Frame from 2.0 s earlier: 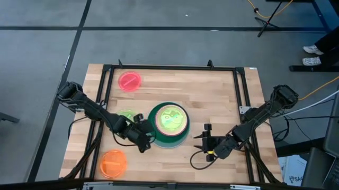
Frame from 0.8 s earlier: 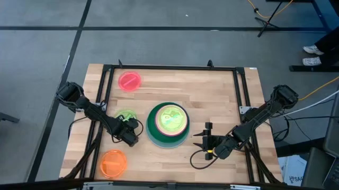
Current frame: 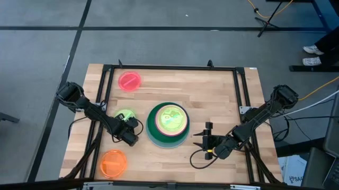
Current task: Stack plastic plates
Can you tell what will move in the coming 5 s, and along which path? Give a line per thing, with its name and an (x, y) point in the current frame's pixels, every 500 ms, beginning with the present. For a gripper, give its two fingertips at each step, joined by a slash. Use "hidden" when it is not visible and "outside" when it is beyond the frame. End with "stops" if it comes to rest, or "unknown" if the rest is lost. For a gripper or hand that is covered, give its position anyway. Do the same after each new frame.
small translucent green plate: (124, 118) (128, 117) (142, 117) (161, 118) (167, 119) (169, 118) stops
robot's left gripper: (131, 129)/(131, 129) (133, 128)/(133, 128) (142, 129)/(142, 129) (158, 133)/(158, 133) (166, 131)/(166, 131) (170, 130)/(170, 131) (169, 130)/(170, 130) (170, 128)/(170, 129) (164, 134)/(163, 139) (145, 159)/(144, 163) (122, 157)/(123, 161)

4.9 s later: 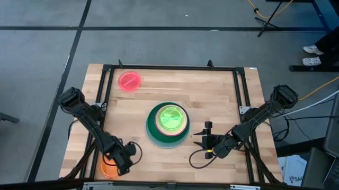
translucent orange plate: (113, 164) (113, 164) (113, 164) (113, 164) (113, 164) (117, 165) (131, 164) (147, 154) (162, 130) (167, 116) (169, 117)
robot's left gripper: (124, 159)/(125, 163) (121, 147)/(122, 151) (117, 147)/(118, 151) (115, 146)/(115, 150) (115, 150)/(115, 153) (115, 153)/(115, 153) (121, 157)/(121, 157) (141, 147)/(141, 147) (152, 121)/(152, 121) (158, 109)/(158, 109) (160, 112)/(161, 112)

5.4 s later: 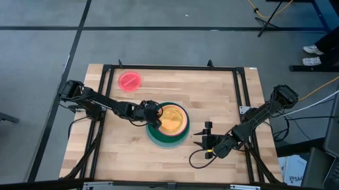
translucent pink plate: (129, 81) (129, 81) (129, 81) (129, 81) (129, 81) (129, 81) (135, 85) (147, 96) (161, 110) (165, 114) (170, 119)
robot's left gripper: (159, 113)/(161, 115) (157, 112)/(159, 116) (138, 101)/(140, 105) (132, 93)/(134, 97) (131, 88)/(133, 91) (131, 89)/(131, 90) (134, 93)/(134, 93) (146, 105)/(146, 105) (160, 127)/(160, 127) stops
robot's right gripper: (193, 141)/(194, 134) (193, 141)/(194, 134) (193, 142)/(194, 135) (191, 137)/(191, 130) (189, 131)/(189, 124) (189, 133)/(189, 126) (189, 134)/(190, 127) stops

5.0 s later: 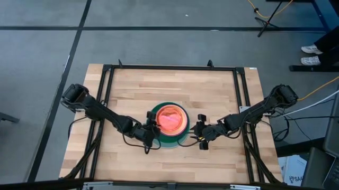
robot's left gripper: (161, 126)/(161, 129) (156, 121)/(156, 125) (149, 110)/(149, 113) (139, 104)/(140, 107) (136, 102)/(136, 105) (134, 104)/(134, 108) stops
robot's right gripper: (190, 136)/(190, 130) (192, 134)/(192, 127) (196, 131)/(195, 123) (195, 128)/(195, 121) (203, 126)/(203, 120) (210, 118)/(210, 118) (213, 120)/(213, 119) (214, 119)/(214, 119) (213, 112)/(213, 112) stops

